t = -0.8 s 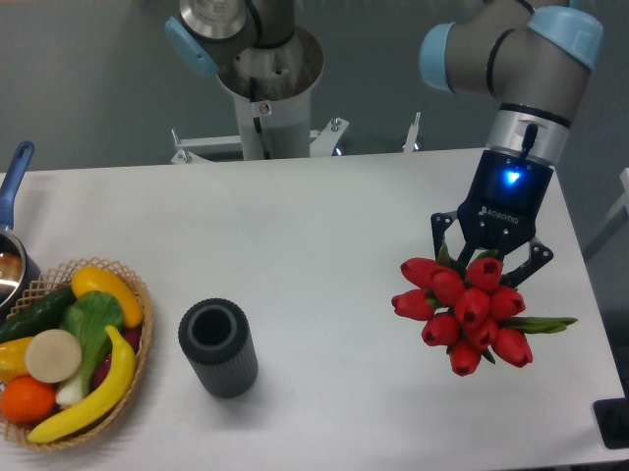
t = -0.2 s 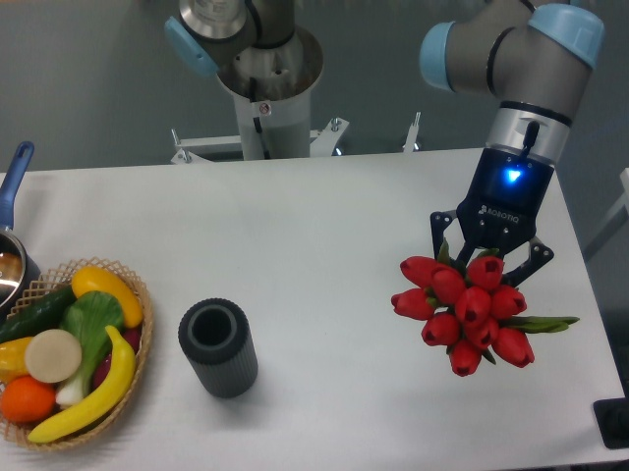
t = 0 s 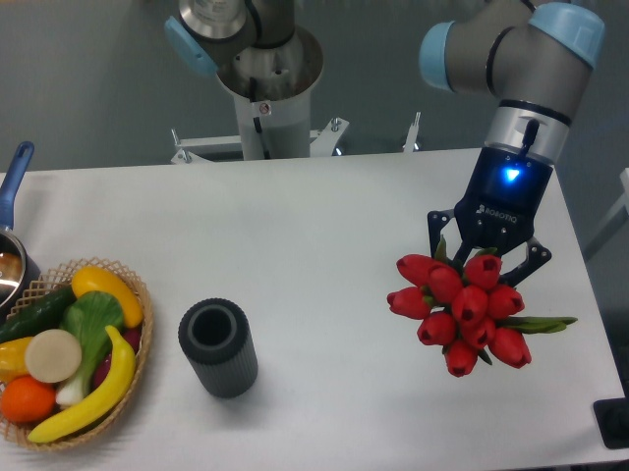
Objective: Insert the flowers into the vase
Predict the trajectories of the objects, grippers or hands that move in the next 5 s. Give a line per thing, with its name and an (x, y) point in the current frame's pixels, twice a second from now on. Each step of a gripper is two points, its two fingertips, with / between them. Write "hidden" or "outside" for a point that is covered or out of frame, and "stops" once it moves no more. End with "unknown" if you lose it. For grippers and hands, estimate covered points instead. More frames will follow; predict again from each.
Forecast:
red tulip bouquet: (467, 308) (403, 310) (279, 270) (198, 262) (135, 258) (149, 284) (170, 302) (193, 313) (201, 317) (212, 317) (220, 315)
dark gray ribbed vase: (218, 347) (218, 347) (218, 347) (218, 347) (218, 347) (218, 347) (218, 347) (223, 345) (226, 342) (230, 338) (232, 337)
gripper: (471, 314)/(447, 305) (412, 329)/(388, 316) (277, 306)/(258, 286) (165, 292)/(151, 268) (147, 301)/(135, 277) (157, 317)/(145, 294) (176, 331)/(165, 310) (198, 338)/(186, 318) (213, 346)/(196, 318) (236, 354)/(201, 298) (263, 339)/(223, 288)

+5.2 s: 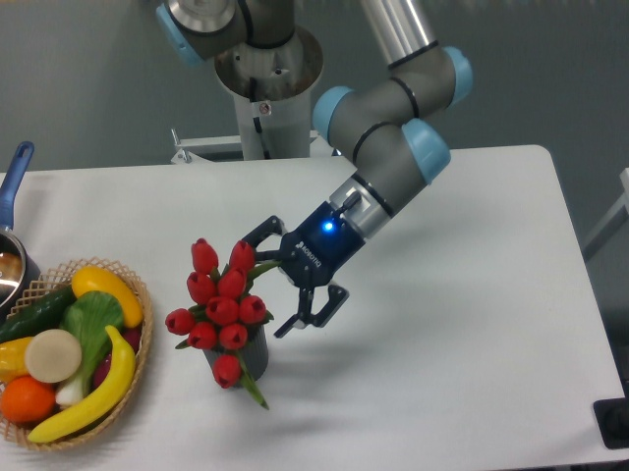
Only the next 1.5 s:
gripper: (277, 334)/(235, 286) (336, 315)/(286, 276) (492, 259)/(428, 243) (544, 172)/(485, 148)

